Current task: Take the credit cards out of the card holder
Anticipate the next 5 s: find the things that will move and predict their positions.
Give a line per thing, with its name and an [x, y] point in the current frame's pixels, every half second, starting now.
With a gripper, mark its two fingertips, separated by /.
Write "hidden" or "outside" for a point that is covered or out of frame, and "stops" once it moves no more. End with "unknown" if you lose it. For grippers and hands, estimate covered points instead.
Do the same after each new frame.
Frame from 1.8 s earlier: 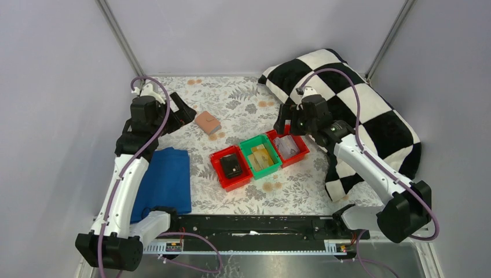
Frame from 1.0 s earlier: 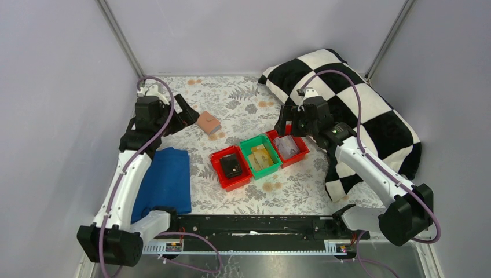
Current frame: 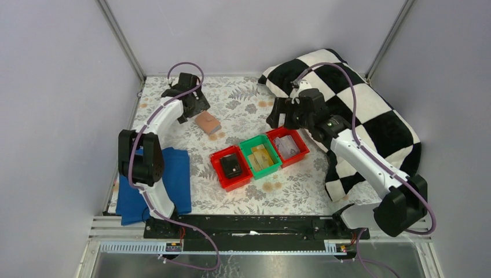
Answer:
tan leather card holder: [208, 122] [208, 122] [209, 123] [223, 127] stops
robot's left gripper: [188, 120]/[205, 110] [191, 123]/[208, 113] [200, 129]/[216, 119] [218, 134]/[236, 128] [195, 124]/[212, 113] [179, 134]/[196, 120] [179, 139]/[196, 125] [182, 138]/[199, 124] [188, 137]/[205, 125] [189, 138]/[206, 126] [203, 140]/[221, 130]
robot's right gripper: [267, 120]/[287, 119] [259, 120]/[278, 119] [259, 120]/[278, 119] [257, 121]/[276, 121] [235, 118]/[255, 114] [221, 122]/[233, 117] [222, 122]/[228, 119] [226, 120]/[226, 120] [224, 122]/[231, 119] [228, 120]/[228, 120] [229, 125]/[229, 125]

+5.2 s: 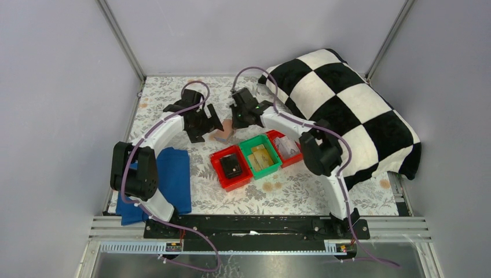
tan leather card holder: [225, 129] [226, 130] [228, 130] [236, 128] [240, 128] [240, 128] [238, 128] [238, 128] [234, 127] [225, 126] [226, 131]
robot's left gripper: [205, 140]/[223, 130] [204, 134]/[222, 125] [202, 133]/[220, 124] [204, 135]/[221, 126] [205, 135]/[222, 125] [206, 132]/[223, 123] [208, 132]/[225, 122] [211, 130]/[227, 121] [209, 129]/[224, 120] [198, 129]/[213, 118] [199, 130]/[215, 120]
robot's right gripper: [232, 125]/[232, 125] [219, 108]/[219, 108] [238, 110]/[238, 110] [259, 116]/[259, 116] [267, 117]/[267, 117] [260, 112]/[268, 112] [247, 111]/[260, 110] [238, 120]/[251, 118] [240, 122]/[242, 122] [229, 118]/[229, 118] [238, 122]/[250, 126]

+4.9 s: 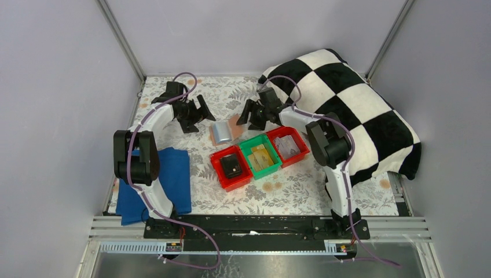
tan leather card holder: [226, 131] [225, 131] [227, 131] [228, 131] [229, 131] [232, 130] [238, 129] [239, 129] [236, 128] [232, 130] [231, 131]
robot's left gripper: [199, 130]/[215, 120] [200, 133]/[215, 122] [199, 136]/[213, 124] [202, 141]/[214, 131] [210, 137]/[219, 129] [216, 134]/[222, 128] [233, 123]/[238, 118] [229, 126]/[234, 122] [218, 127]/[223, 123] [209, 135]/[216, 129] [194, 124]/[207, 112]
robot's right gripper: [237, 122]/[248, 127] [225, 110]/[236, 111] [230, 128]/[234, 127] [241, 125]/[244, 125] [241, 125]/[243, 125] [241, 125]/[243, 125] [240, 125]/[243, 125] [244, 125]/[250, 126] [246, 119]/[253, 120] [232, 122]/[239, 123] [213, 131]/[220, 132]

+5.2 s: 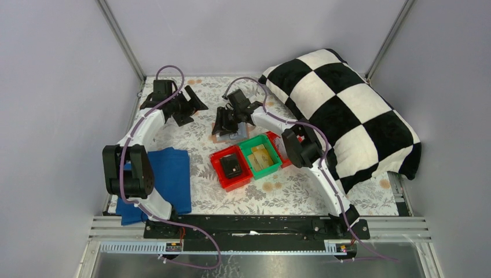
robot's left gripper: [194, 119]/[207, 108] [206, 121]/[217, 111] [221, 117]/[231, 108] [223, 116]/[233, 108] [225, 117]/[234, 108] [229, 122]/[236, 114] [238, 123]/[243, 116] [223, 120]/[228, 113] [229, 120]/[234, 113] [229, 131]/[235, 124] [229, 125]/[235, 119]
robot's right gripper: [212, 133]/[219, 134] [222, 129]/[229, 130] [239, 118]/[242, 119] [235, 122]/[236, 122] [222, 131]/[223, 131] [227, 133]/[228, 133] [236, 134]/[237, 134] [240, 121]/[241, 121] [242, 115]/[243, 115] [246, 115]/[248, 115] [246, 123]/[248, 123]

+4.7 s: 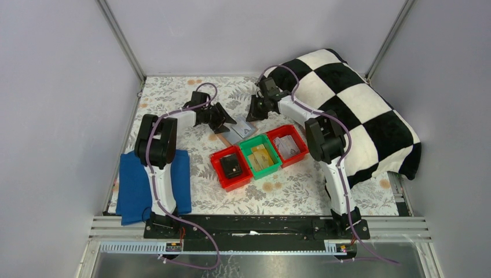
robot's left gripper: [230, 130]/[236, 123] [228, 120]/[235, 114] [228, 119]/[236, 113] [232, 126]/[239, 120] [233, 127]/[241, 120] [234, 128]/[243, 122] [227, 131]/[234, 125] [228, 121]/[235, 116] [226, 129]/[233, 124] stops
robot's right gripper: [246, 119]/[248, 119] [247, 126]/[248, 127] [247, 116]/[249, 117] [245, 119]/[247, 120] [248, 126]/[252, 126] [248, 127]/[252, 128] [245, 129]/[248, 130] [247, 129]/[250, 129] [244, 125]/[248, 126] [236, 124]/[240, 125] [236, 127]/[240, 128]

